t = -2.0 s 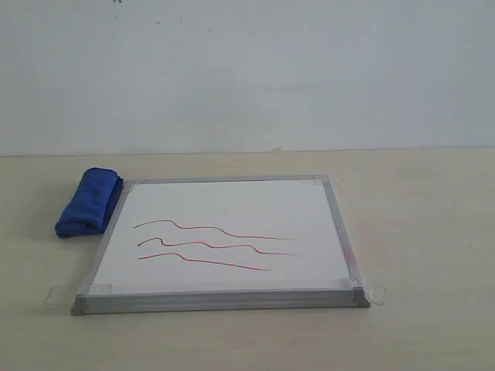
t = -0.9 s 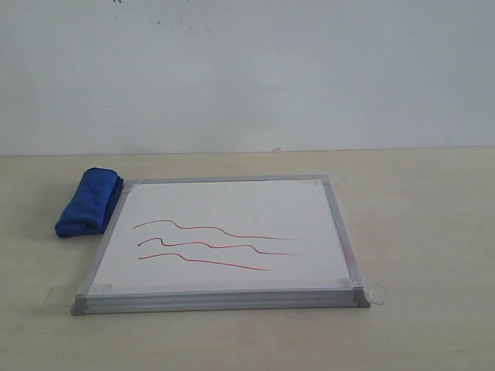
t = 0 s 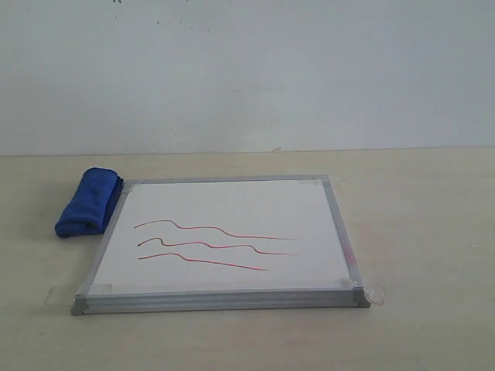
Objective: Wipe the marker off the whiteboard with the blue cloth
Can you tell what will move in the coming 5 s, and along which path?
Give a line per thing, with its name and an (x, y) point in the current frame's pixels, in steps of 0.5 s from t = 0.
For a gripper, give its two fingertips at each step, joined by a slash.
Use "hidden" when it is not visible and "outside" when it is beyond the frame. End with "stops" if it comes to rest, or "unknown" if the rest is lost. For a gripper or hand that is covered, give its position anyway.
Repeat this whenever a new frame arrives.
blue cloth: (89, 202) (89, 202) (89, 202) (89, 202) (89, 202) (89, 202) (89, 202) (90, 201) (91, 200) (80, 183) (77, 161)
robot's left gripper: outside outside outside (19, 109)/(22, 109) (68, 154)/(70, 155) (68, 160)/(102, 159) (77, 190)/(117, 185) (70, 203)/(110, 200) (88, 198)/(102, 196) (79, 182)/(93, 181) (73, 159)/(89, 158)

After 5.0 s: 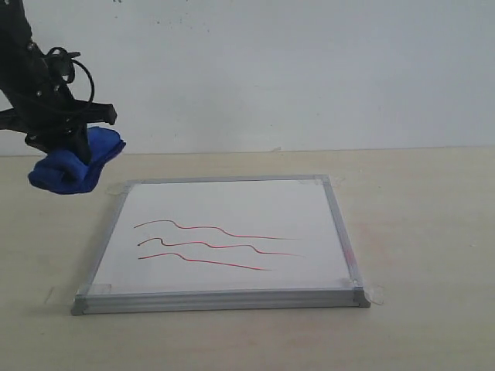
blue cloth: (77, 161) (141, 207) (144, 225) (171, 226) (140, 214) (155, 214) (181, 224) (151, 231) (201, 247) (131, 253) (197, 254)
robot's left gripper: (73, 159)/(89, 158) (154, 205)/(169, 205) (116, 224)/(130, 222) (171, 225)/(184, 223) (132, 213)/(145, 211) (155, 213)/(168, 209) (205, 227)/(217, 226) (122, 242)/(135, 240) (205, 255)/(218, 255) (107, 262)/(121, 259) (200, 262)/(213, 262)

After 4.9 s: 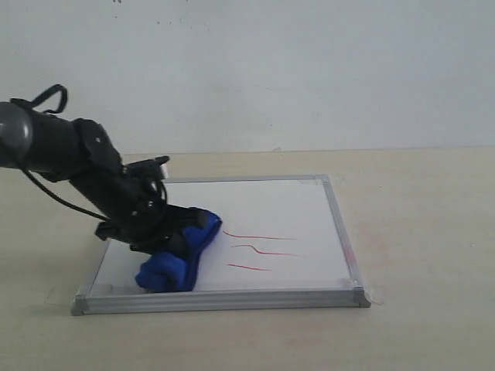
blue cloth: (179, 253) (271, 257) (162, 239) (232, 254) (221, 253) (209, 247) (189, 227) (260, 239) (159, 226) (176, 229) (289, 254)
robot's left gripper: (175, 258)/(188, 257) (267, 268)/(281, 271) (160, 238)/(172, 242) (228, 253)/(241, 257) (247, 259)/(259, 265) (244, 263)/(257, 266) (189, 231)/(202, 233) (257, 234)/(269, 235) (162, 220)/(174, 225) (173, 225)/(186, 228) (288, 259)/(301, 267)

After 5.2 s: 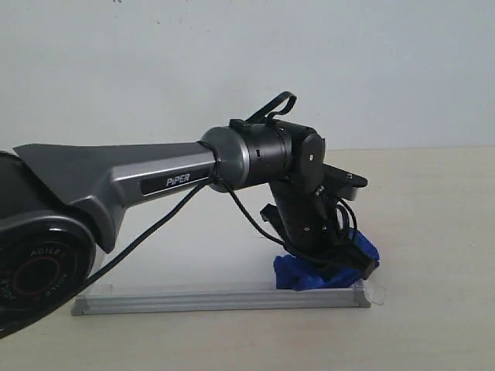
blue cloth: (327, 263) (227, 224) (255, 229) (297, 235) (284, 227) (374, 234) (394, 210) (378, 220) (368, 222) (370, 223) (372, 231)
robot's left gripper: (326, 276)/(339, 284) (200, 219)/(213, 221) (278, 230)/(291, 232) (291, 228)/(304, 231) (263, 228)/(276, 229) (384, 234)/(397, 226) (391, 204)/(401, 193) (374, 222)/(385, 212) (367, 226)/(378, 216) (365, 225)/(377, 213) (362, 242)/(387, 212)

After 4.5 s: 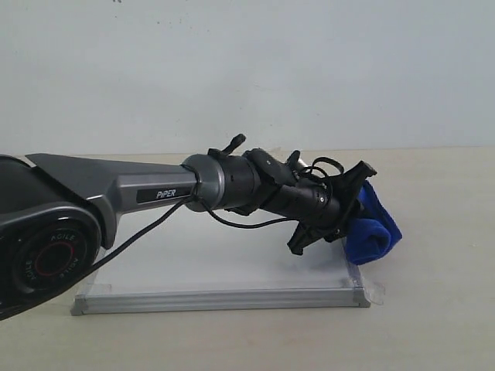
blue cloth: (370, 223) (372, 231) (374, 237) stops
robot's left gripper: (365, 227)/(378, 213) (362, 241)/(387, 211) (334, 219)/(348, 198) (380, 209)/(382, 207) (365, 229)/(367, 227) (381, 206)/(383, 204) (384, 244)/(387, 243) (426, 175)/(429, 175) (356, 165)/(359, 167) (302, 79)/(306, 81) (179, 20)/(182, 21)

